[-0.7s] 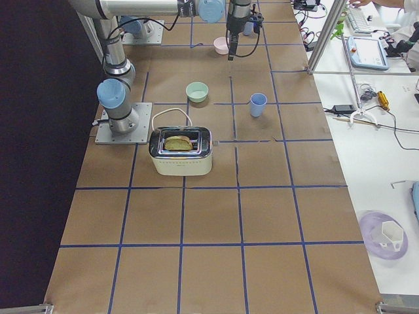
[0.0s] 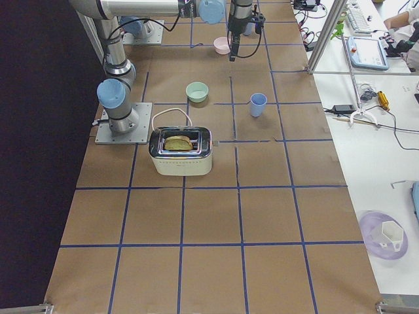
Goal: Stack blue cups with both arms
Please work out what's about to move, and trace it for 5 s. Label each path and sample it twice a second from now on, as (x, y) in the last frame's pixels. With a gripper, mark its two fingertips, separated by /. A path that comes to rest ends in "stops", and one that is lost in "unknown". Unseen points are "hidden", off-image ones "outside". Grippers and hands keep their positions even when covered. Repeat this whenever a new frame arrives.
blue cup: (258, 105) (258, 105) (258, 105) (258, 105) (258, 105) (258, 105) (258, 105) (257, 98) (256, 80) (254, 67) (249, 65)
blue cup: (247, 25) hidden hidden hidden (247, 25) (247, 25) (247, 25) (248, 29) (249, 41) (250, 51) (250, 60)
right gripper: (232, 61)/(232, 58) (252, 74)/(252, 69) (266, 87)/(267, 81) (262, 100)/(263, 94) (259, 112)/(259, 105) (259, 111)/(259, 106) (259, 109)/(259, 106) (259, 102)/(259, 100) (258, 82)/(258, 80) (257, 68)/(257, 66) (253, 67)/(253, 65)
left gripper: outside outside outside outside (246, 12)/(246, 9) (248, 17)/(248, 14) (249, 21)/(249, 19) (250, 29)/(250, 27) (250, 40)/(250, 38) (251, 51)/(251, 49) (251, 57)/(251, 54)

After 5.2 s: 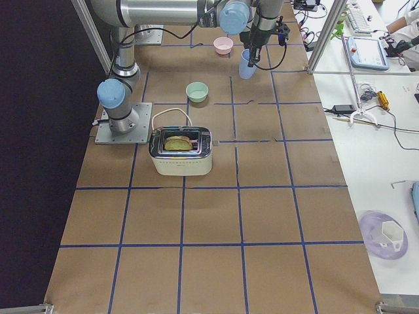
blue cup: (247, 64) (252, 52) (256, 41) (260, 29) (256, 32) (254, 40) (253, 49) (252, 53) (252, 56) stops
right gripper: (251, 66)/(251, 64) (254, 54)/(254, 52) (257, 42)/(257, 40) (260, 29)/(260, 27) (256, 32)/(256, 30) (254, 40)/(254, 38) (253, 49)/(253, 47) (254, 51)/(254, 49) (255, 51)/(255, 48) (248, 54)/(248, 50) (235, 60)/(235, 56)

